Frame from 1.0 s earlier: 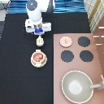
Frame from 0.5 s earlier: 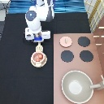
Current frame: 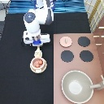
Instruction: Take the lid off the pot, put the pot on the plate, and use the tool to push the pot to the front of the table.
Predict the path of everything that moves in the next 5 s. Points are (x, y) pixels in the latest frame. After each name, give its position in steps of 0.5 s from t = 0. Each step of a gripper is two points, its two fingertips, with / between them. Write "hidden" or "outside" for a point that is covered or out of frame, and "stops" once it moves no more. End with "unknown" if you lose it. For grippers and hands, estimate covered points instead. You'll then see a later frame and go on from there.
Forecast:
pink pot with cream handles: (38, 64) (38, 69) (38, 74) (37, 80) (37, 81) (37, 81) (36, 82) (34, 86) (33, 88) (33, 88) (33, 89)
cream plate: (39, 65) (39, 70) (39, 75) (38, 81) (38, 82) (38, 83) (37, 84) (36, 87) (34, 89) (34, 89) (34, 90)
cream slotted spatula: (38, 50) (38, 54) (37, 58) (37, 64) (37, 63) (41, 62) (44, 66) (42, 70) (41, 71) (39, 68) (38, 69)
reddish-brown toy food ball: (40, 62) (40, 67) (40, 72) (39, 77) (39, 78) (39, 79) (39, 80) (37, 83) (36, 85) (35, 85) (35, 86)
reddish-brown toy food ball: (37, 65) (37, 71) (37, 76) (37, 82) (37, 83) (37, 84) (37, 85) (34, 88) (33, 91) (33, 91) (33, 92)
gripper: (38, 45)/(40, 45) (37, 48)/(39, 48) (36, 53)/(39, 53) (36, 58)/(38, 58) (36, 59)/(38, 58) (40, 55)/(42, 55) (44, 60)/(46, 59) (42, 63)/(44, 63) (40, 64)/(43, 64) (39, 59)/(41, 59) (37, 61)/(40, 60)

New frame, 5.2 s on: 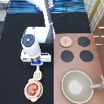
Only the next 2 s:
pink pot with cream handles: (33, 90) (32, 93) (32, 95) (32, 96) (32, 96)
cream plate: (34, 91) (34, 93) (34, 95) stops
cream slotted spatula: (38, 71) (37, 71) (37, 71) (36, 67) (35, 65)
reddish-brown toy food ball: (35, 87) (35, 90) (35, 92) (35, 93) (35, 93)
reddish-brown toy food ball: (33, 93) (32, 95) (31, 98) (30, 99) (30, 99)
gripper: (37, 63)/(40, 63) (37, 67)/(40, 67) (36, 65)/(39, 65) (35, 60)/(37, 60) (34, 57)/(37, 57)

